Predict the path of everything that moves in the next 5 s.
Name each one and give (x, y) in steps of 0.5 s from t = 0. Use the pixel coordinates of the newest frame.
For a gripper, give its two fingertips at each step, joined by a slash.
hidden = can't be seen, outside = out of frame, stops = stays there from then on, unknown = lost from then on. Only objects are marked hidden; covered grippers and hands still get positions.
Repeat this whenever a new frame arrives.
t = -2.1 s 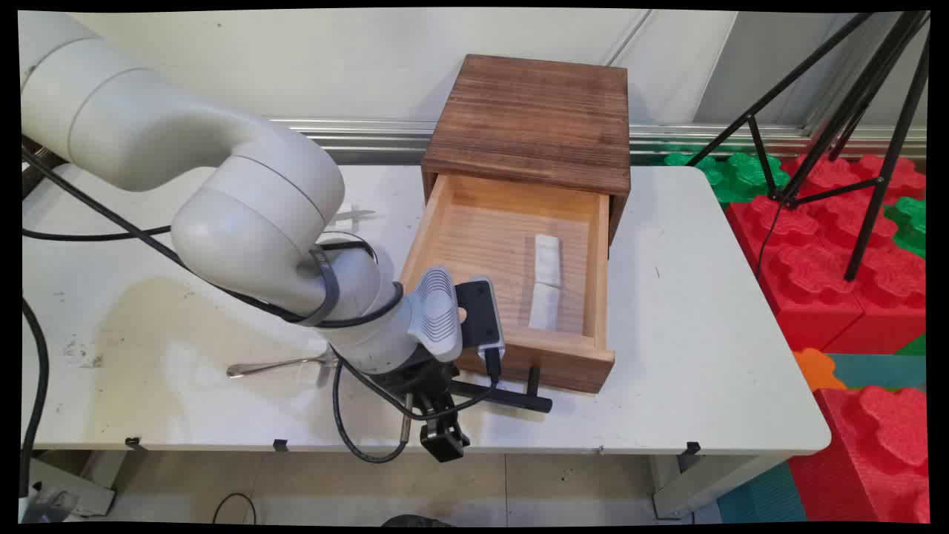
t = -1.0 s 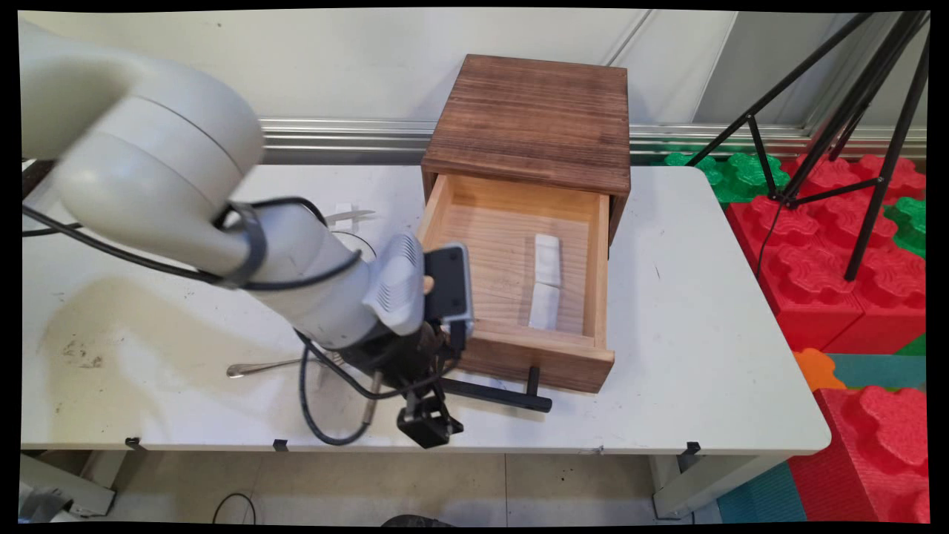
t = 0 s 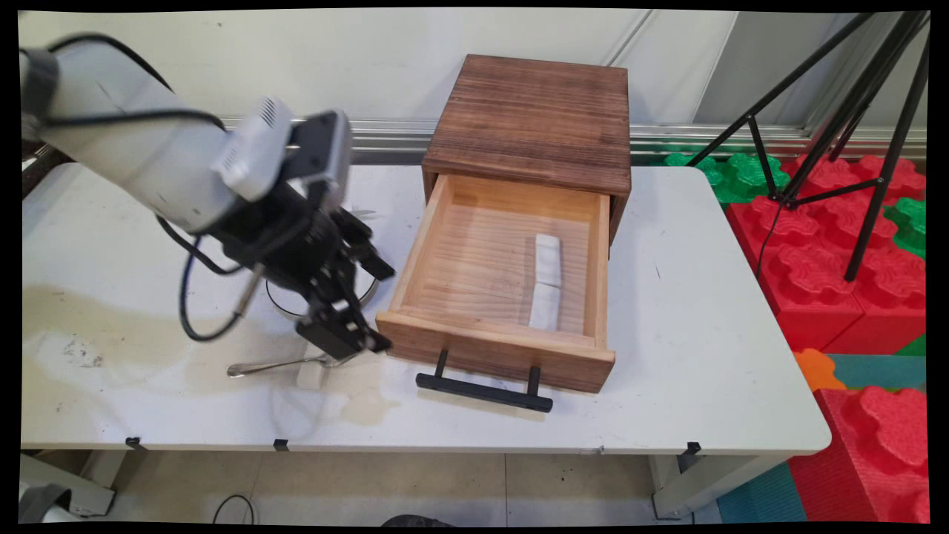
black robot gripper: (385, 347)/(390, 274) (346, 285)/(348, 222) (325, 239)/(323, 184) (319, 208)/(314, 161) (321, 207)/(317, 164) (322, 211)/(320, 172) (323, 222)/(322, 185) (322, 226)/(321, 191) (319, 230)/(319, 196) (320, 227)/(320, 205) (320, 224)/(320, 215)

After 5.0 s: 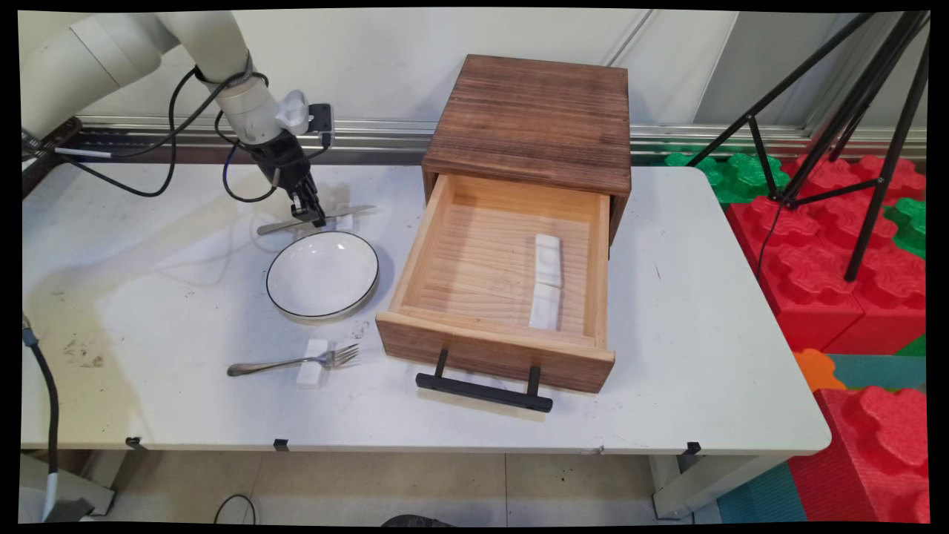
silver table knife: (316, 220) (311, 198) (307, 177) (312, 154) (337, 125) (384, 124) (452, 141) (498, 168) (529, 198) (524, 223) (517, 239)
black robot gripper: (320, 224)/(320, 215) (316, 203)/(316, 195) (311, 183)/(311, 174) (317, 159)/(317, 150) (342, 129)/(341, 120) (389, 130)/(388, 121) (454, 150)/(452, 139) (499, 177)/(498, 166) (530, 207)/(529, 196) (525, 230)/(524, 220) (519, 246)/(519, 236)

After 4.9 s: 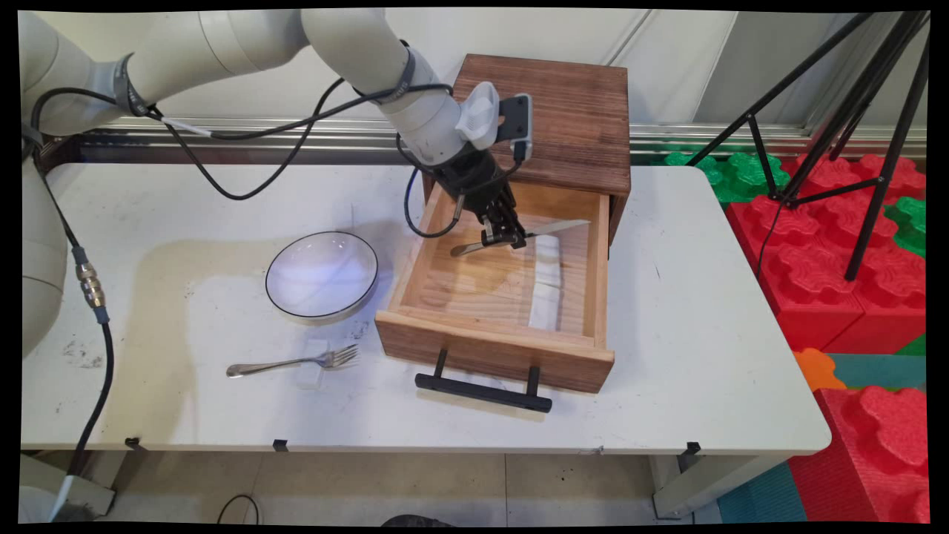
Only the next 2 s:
silver table knife: (517, 237) (514, 246) (511, 254) (510, 259) (512, 263)
black robot gripper: (520, 245)/(520, 234) (514, 254)/(514, 243) (511, 261)/(511, 250) stops

